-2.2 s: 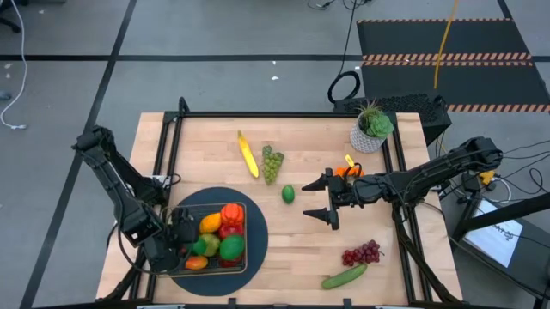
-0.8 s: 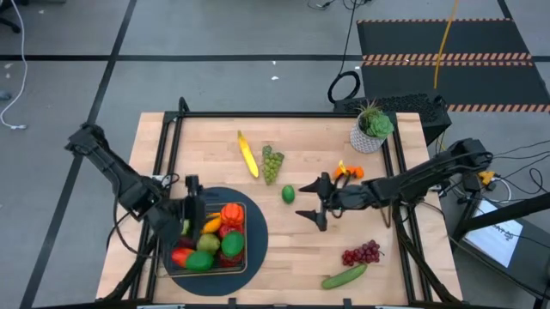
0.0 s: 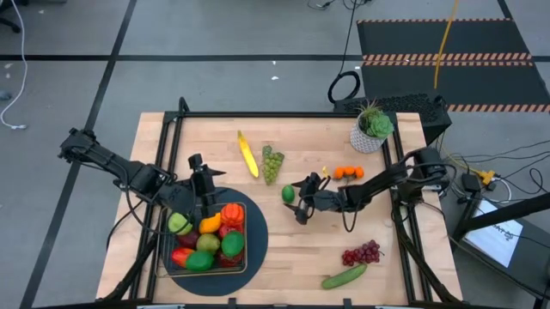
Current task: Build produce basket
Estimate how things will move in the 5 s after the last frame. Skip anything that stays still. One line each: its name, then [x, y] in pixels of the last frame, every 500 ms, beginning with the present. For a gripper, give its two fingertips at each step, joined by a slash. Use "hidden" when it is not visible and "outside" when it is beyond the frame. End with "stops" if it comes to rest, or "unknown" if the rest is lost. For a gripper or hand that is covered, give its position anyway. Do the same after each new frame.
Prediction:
small green lime: [288, 194] [288, 194] [288, 194] [289, 193] [289, 192] [289, 192] [290, 197] [302, 202] [313, 195] [316, 190] [318, 190]
robot's left gripper: [226, 173]/[229, 188] [226, 173]/[230, 188] [226, 173]/[229, 188] [228, 174]/[231, 188] [229, 174]/[232, 189] [229, 174]/[232, 189] [231, 174]/[234, 189] [239, 179]/[241, 195] [243, 178]/[245, 193] stops
robot's right gripper: [284, 203]/[291, 185] [285, 199]/[294, 182] [288, 197]/[298, 180] [284, 198]/[296, 184] [283, 194]/[294, 183] [284, 195]/[291, 187] [282, 202]/[286, 191] [298, 215]/[297, 202] [309, 203]/[309, 189] [310, 197]/[311, 187] [314, 196]/[314, 188]

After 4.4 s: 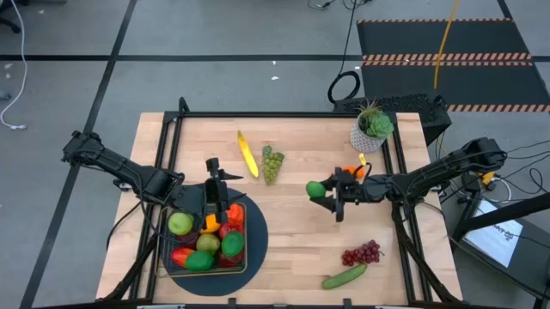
small green lime: [315, 190] [318, 190] [320, 190] [321, 189] [321, 188] [321, 188] [316, 196] [308, 205] [286, 216] [285, 217] [280, 215]
robot's left gripper: [244, 178]/[246, 193] [245, 180]/[247, 196] [247, 180]/[249, 195] [247, 180]/[249, 196] [251, 182]/[252, 198] [262, 190]/[262, 206] [278, 200]/[276, 225] [288, 201]/[285, 225] [287, 207]/[282, 228] [287, 211]/[283, 225] [286, 213]/[283, 226]
robot's right gripper: [310, 198]/[310, 187] [314, 196]/[314, 188] [314, 196]/[315, 183] [315, 196]/[316, 181] [316, 193]/[315, 183] [315, 196]/[315, 186] [316, 204]/[314, 193] [304, 214]/[300, 203] [284, 226]/[280, 214] stops

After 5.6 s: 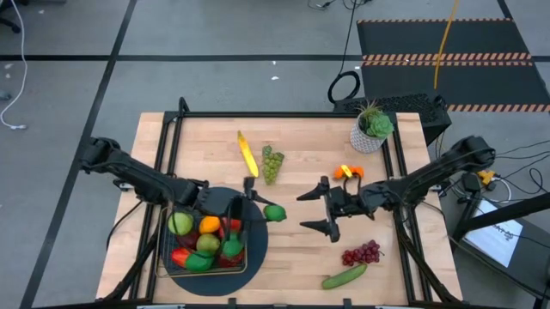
small green lime: [274, 213] [246, 218] [219, 223] [201, 226] stops
robot's left gripper: [275, 206]/[273, 220] [238, 208]/[237, 221] [217, 224]/[216, 236] [201, 219]/[201, 232] [203, 214]/[204, 232] [226, 200]/[226, 212] [229, 181]/[229, 190] [221, 176]/[222, 186] stops
robot's right gripper: [299, 223]/[296, 200] [303, 216]/[305, 193] [303, 216]/[305, 193] [303, 216]/[305, 193] [302, 213]/[304, 191] [288, 196]/[294, 176] [264, 178]/[274, 161] [252, 171]/[260, 155] [250, 172]/[258, 157] [252, 173]/[259, 160] [252, 172]/[258, 163]

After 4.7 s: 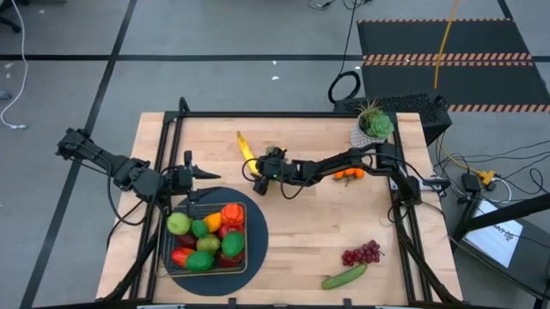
yellow banana: [247, 155] [246, 156] [243, 158] [240, 164] [241, 167] [254, 177] [267, 183] [276, 185] stops
robot's right gripper: [251, 174]/[258, 162] [253, 170]/[258, 163] [253, 172]/[256, 166] [253, 176]/[256, 170] [254, 180]/[256, 173] [265, 186]/[266, 179] [290, 196]/[289, 189] [299, 197]/[297, 189] stops

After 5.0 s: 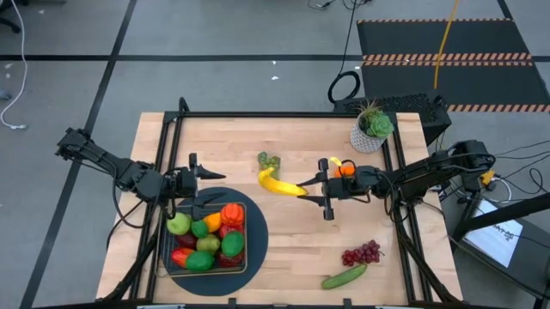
yellow banana: [278, 184] [275, 181] [276, 182] [277, 185] [277, 185] [278, 185] [274, 189] [267, 197] [207, 243] [187, 250] [188, 244]
robot's left gripper: [227, 177]/[228, 193] [230, 179]/[232, 195] [236, 175]/[239, 196] [250, 174]/[255, 199] [259, 176]/[263, 198] [270, 173]/[272, 195] [271, 181]/[272, 190] [261, 188]/[260, 198] [210, 227]/[206, 234] [191, 236]/[185, 244] [192, 228]/[187, 236]
robot's right gripper: [297, 195]/[296, 186] [297, 194]/[296, 187] [298, 198]/[296, 190] [299, 199]/[297, 191] [299, 199]/[297, 191] [299, 199]/[297, 191] [299, 200]/[297, 191] [305, 207]/[300, 188] [309, 213]/[303, 192] stops

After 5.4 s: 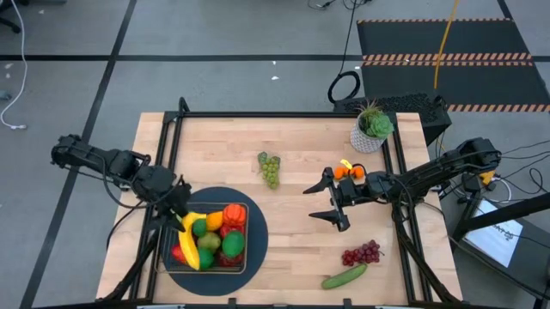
green cucumber: [345, 276] [345, 276] [345, 276] [345, 276] [345, 276] [345, 276] [344, 276] [344, 276] [333, 268] [316, 255] [305, 246]
robot's left gripper: [190, 223]/[185, 231] [184, 216]/[180, 224] [196, 217]/[192, 228] [213, 188]/[209, 205] [239, 186]/[237, 206] [240, 198]/[238, 217] [245, 214]/[243, 234] [249, 213]/[247, 234] [249, 213]/[247, 234] [247, 213]/[244, 234] [231, 199]/[232, 218]
robot's right gripper: [308, 214]/[303, 193] [308, 214]/[303, 193] [308, 214]/[303, 193] [307, 214]/[303, 193] [318, 249]/[315, 228] [338, 277]/[333, 256] [349, 293]/[343, 272] [352, 287]/[346, 268] [346, 286]/[343, 278] [324, 275]/[322, 265] [296, 237]/[296, 229]

